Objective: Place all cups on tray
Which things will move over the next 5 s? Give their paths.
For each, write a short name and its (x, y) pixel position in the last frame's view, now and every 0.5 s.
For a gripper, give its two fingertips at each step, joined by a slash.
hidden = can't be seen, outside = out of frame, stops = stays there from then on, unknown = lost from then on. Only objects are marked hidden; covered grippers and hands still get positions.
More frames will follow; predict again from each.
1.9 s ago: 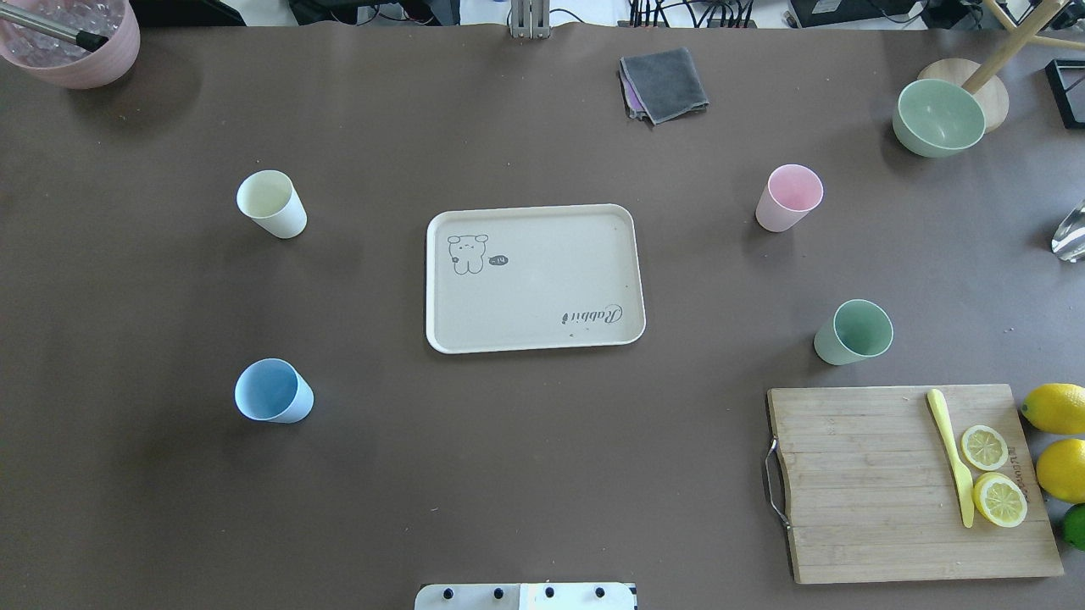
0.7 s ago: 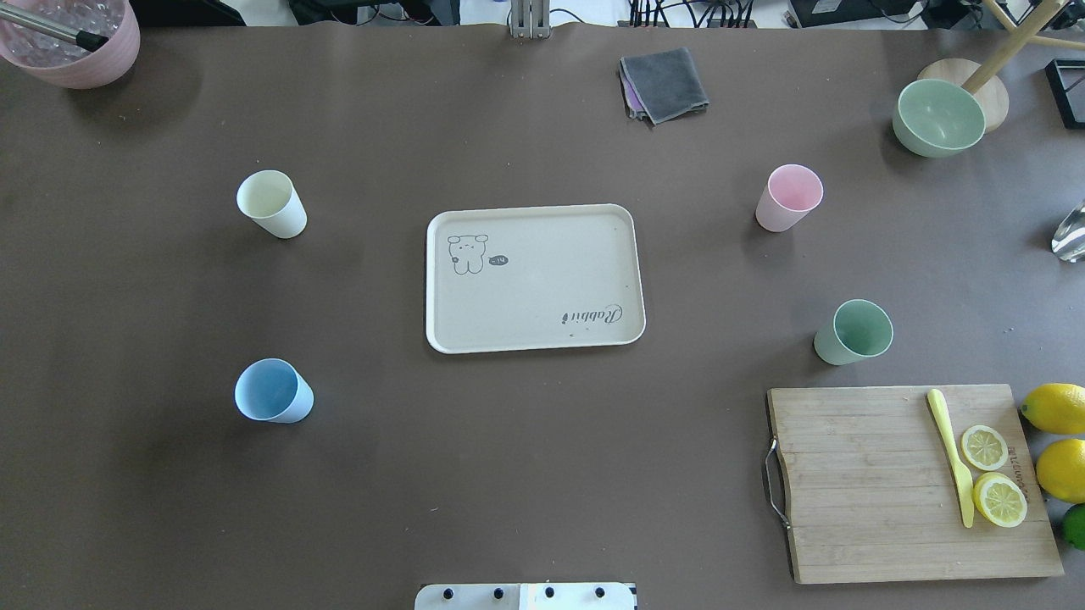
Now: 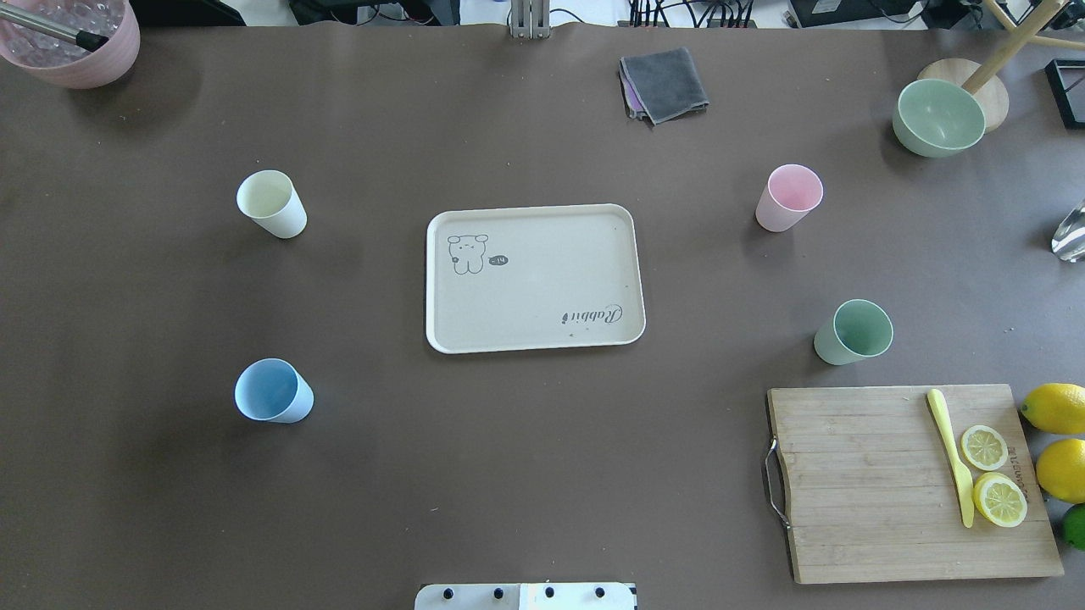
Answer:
blue cup: (273, 391) (273, 391) (273, 391) (273, 391) (273, 391) (273, 391) (273, 391) (273, 391) (281, 390) (323, 357) (401, 308)
robot's left gripper: outside outside (4, 196)/(57, 192) (139, 274)/(201, 276) (212, 350)/(272, 353) (218, 368)/(276, 372) (218, 370)/(273, 373) (222, 372)/(276, 375) (250, 390)/(274, 391) (293, 360)/(295, 360) (382, 308)/(384, 308)
robot's right gripper: outside outside outside outside outside outside outside (1027, 241)/outside (981, 250)/(1046, 257) (961, 247)/(1025, 254) (918, 259)/(982, 261)

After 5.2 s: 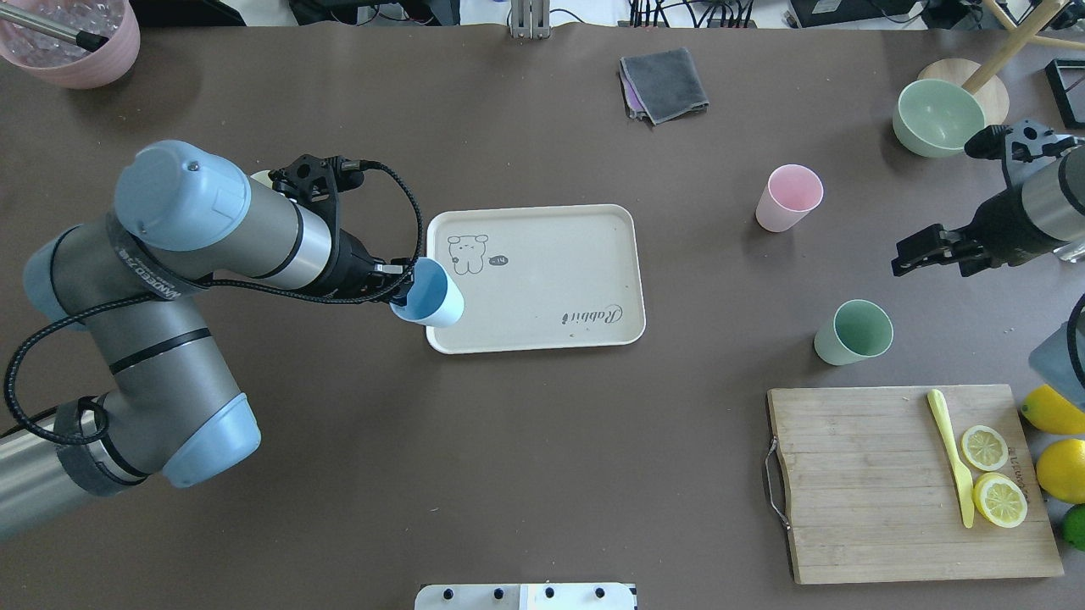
blue cup: (427, 293) (435, 288) (440, 287) (451, 282) (464, 280) (473, 284) stops
green cup: (853, 332) (853, 332) (853, 332) (853, 332) (853, 332) (841, 328) (808, 295) (725, 258) (636, 266) (600, 283) (596, 294)
robot's left gripper: (399, 298)/(401, 298) (410, 292)/(412, 292) (412, 291)/(414, 291) (429, 285)/(431, 285) (438, 283)/(440, 283) (443, 280)/(458, 278) (419, 279)/(481, 267) (349, 246)/(412, 247) (213, 167)/(276, 183) (139, 151)/(197, 170) (144, 161)/(199, 177)
robot's right gripper: (897, 269)/(960, 269) (861, 309)/(922, 304) (860, 331)/(910, 326) (861, 335)/(909, 330) (858, 336)/(902, 333) (861, 331)/(863, 331) (826, 298)/(828, 298) (743, 257)/(745, 257) (658, 269)/(660, 269) (619, 286)/(621, 286) (619, 298)/(621, 298)

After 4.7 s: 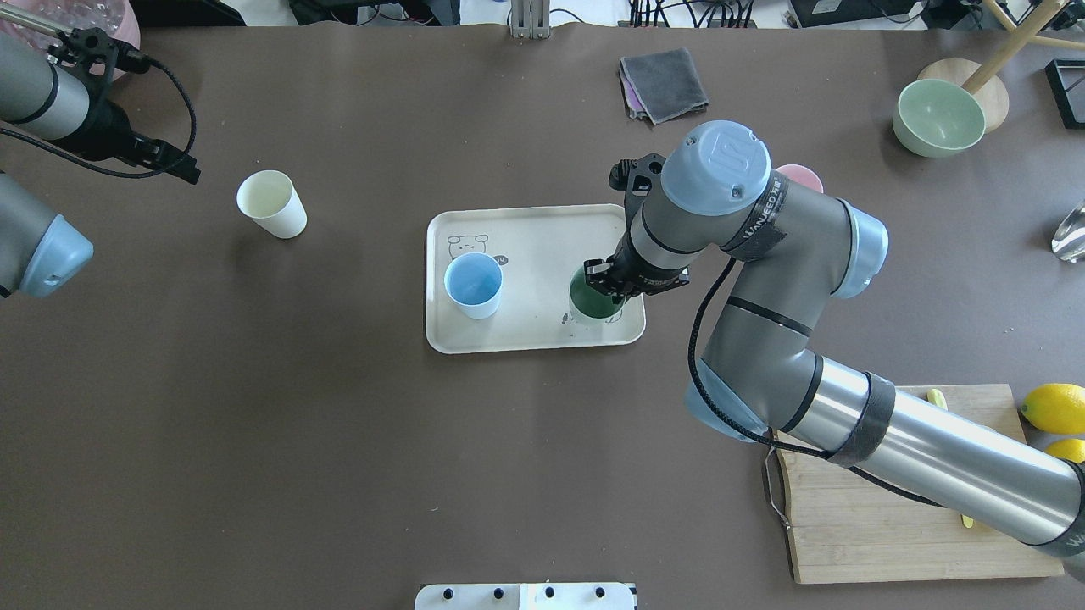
cream cup: (271, 203) (271, 203) (271, 203) (271, 203) (271, 203) (277, 198) (297, 176) (362, 163) (435, 188) (456, 199) (463, 212)
robot's left gripper: (139, 160)/(195, 177) (149, 161)/(204, 176) (176, 167)/(231, 175) (218, 198)/(270, 204) (226, 205)/(267, 208) (243, 205)/(265, 206) (272, 177)/(274, 177) (337, 165)/(339, 165) (415, 194)/(416, 193) (431, 203)/(433, 203) (433, 207)/(434, 207)
robot's right gripper: (617, 295)/(619, 295) (621, 297)/(624, 297) (602, 285)/(636, 287) (601, 249)/(664, 257) (612, 229)/(676, 241) (624, 219)/(689, 232) (649, 205)/(713, 217) (740, 183)/(805, 185) (810, 172)/(872, 167) (815, 174)/(873, 169) (791, 192)/(848, 188)

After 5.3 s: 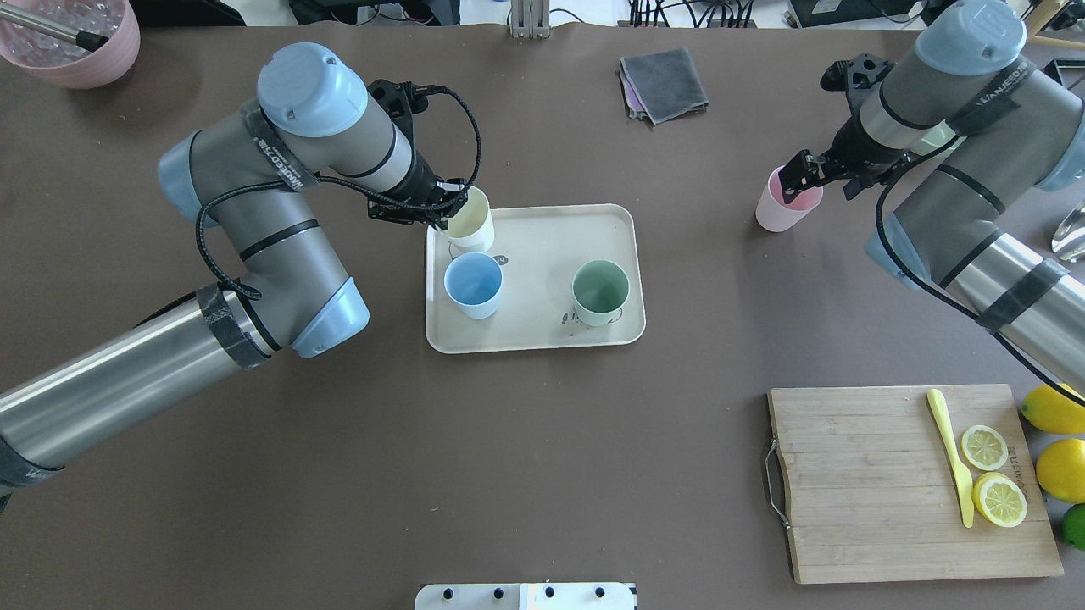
pink cup: (788, 197) (788, 197) (785, 200) (768, 188) (741, 163) (692, 173) (631, 201) (594, 215) stops
robot's left gripper: (441, 223)/(443, 223) (444, 235)/(446, 235) (429, 240)/(473, 235) (422, 233)/(483, 226) (371, 205)/(432, 202) (230, 171)/(291, 177) (102, 140)/(167, 147) (39, 141)/(107, 148) (18, 164)/(87, 172) outside/(52, 188) outside
robot's right gripper: (788, 198)/(844, 194) (789, 200)/(844, 196) (795, 205)/(823, 203) (803, 187)/(805, 187) (779, 157)/(781, 157) (689, 182)/(692, 182) (639, 217)/(641, 217) (616, 217)/(618, 217) (606, 205)/(624, 207) (653, 137)/(713, 149) (851, 130)/(913, 131)

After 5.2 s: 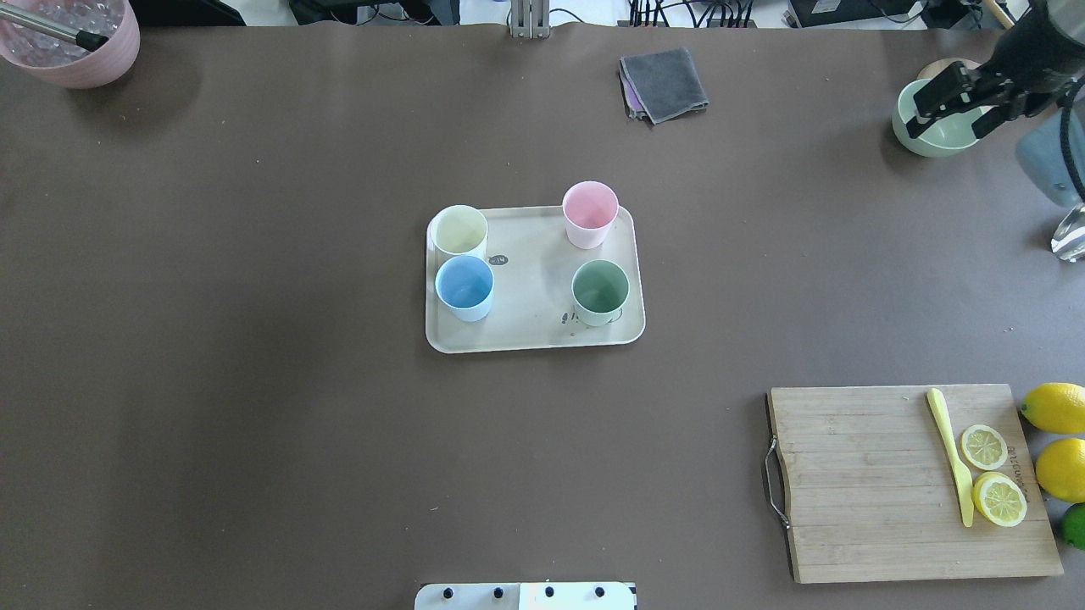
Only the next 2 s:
robot's right gripper: (911, 134)/(973, 134) outside outside outside outside

